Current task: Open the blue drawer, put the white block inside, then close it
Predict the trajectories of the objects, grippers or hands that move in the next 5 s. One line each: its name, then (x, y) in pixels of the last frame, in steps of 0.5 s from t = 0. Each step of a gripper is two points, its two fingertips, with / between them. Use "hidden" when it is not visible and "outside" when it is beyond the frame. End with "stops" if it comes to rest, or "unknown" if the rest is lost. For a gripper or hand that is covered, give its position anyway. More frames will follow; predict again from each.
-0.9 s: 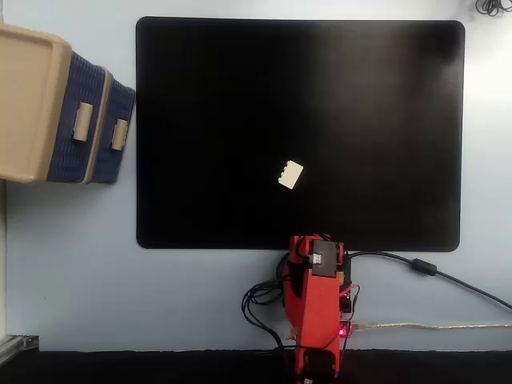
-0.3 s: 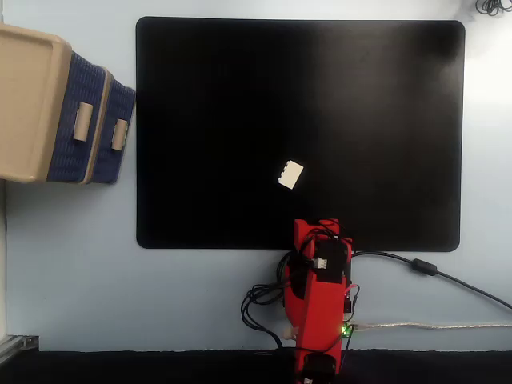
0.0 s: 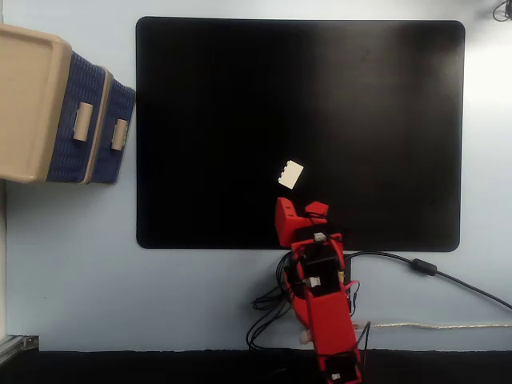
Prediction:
blue drawer: (86, 126) (86, 126) (86, 126) (86, 126) (85, 125) (124, 134) (137, 137) (140, 138) stops
gripper: (314, 206)/(290, 204) (192, 171)/(181, 169) (153, 143)/(142, 140) (124, 141)/(115, 142) (117, 142)/(114, 142) (170, 147)/(168, 146) (192, 159)/(186, 156) (267, 193)/(250, 183) (293, 171)/(274, 165) (298, 179)/(281, 171) (294, 169)/(285, 165)

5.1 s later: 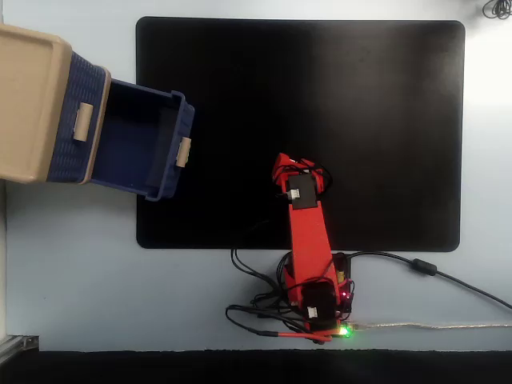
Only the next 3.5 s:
blue drawer: (143, 139) (143, 139) (142, 139) (142, 139) (141, 138) (100, 129) (83, 125) (83, 125)
white block: (291, 169) (185, 144) (172, 139) (159, 134) (146, 129) hidden hidden hidden
gripper: (295, 168)/(286, 164) (207, 146)/(197, 140) (158, 132)/(145, 123) (240, 152)/(216, 147) (207, 162)/(185, 158) (150, 144)/(128, 140) (202, 145)/(179, 138) (327, 194)/(305, 195)

